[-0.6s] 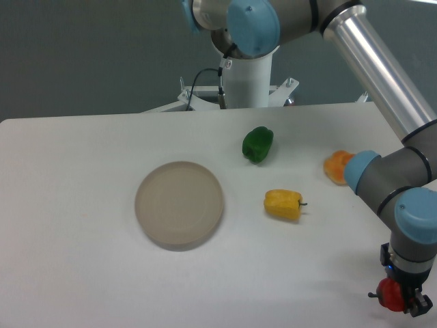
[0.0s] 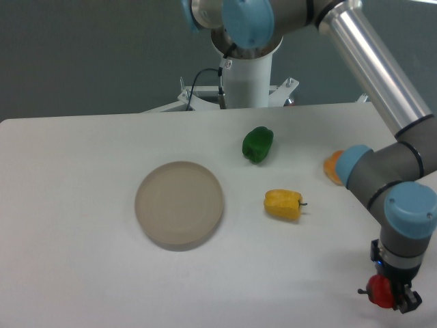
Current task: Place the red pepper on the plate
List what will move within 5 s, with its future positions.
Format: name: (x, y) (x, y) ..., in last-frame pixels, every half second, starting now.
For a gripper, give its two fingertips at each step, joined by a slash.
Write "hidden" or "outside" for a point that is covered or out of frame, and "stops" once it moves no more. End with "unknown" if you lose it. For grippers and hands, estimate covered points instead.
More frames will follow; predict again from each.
red pepper: (382, 291) (331, 247) (275, 202) (218, 170) (182, 180) (173, 191) (172, 198) (172, 201) stops
gripper: (397, 304)/(386, 285) (351, 260)/(342, 242) (279, 201)/(271, 186) (222, 173)/(212, 160) (189, 189)/(178, 177) (184, 195)/(173, 184) (181, 205)/(170, 194) (182, 205)/(171, 195) (183, 206)/(170, 194) (188, 208)/(165, 187) (203, 204)/(177, 183)

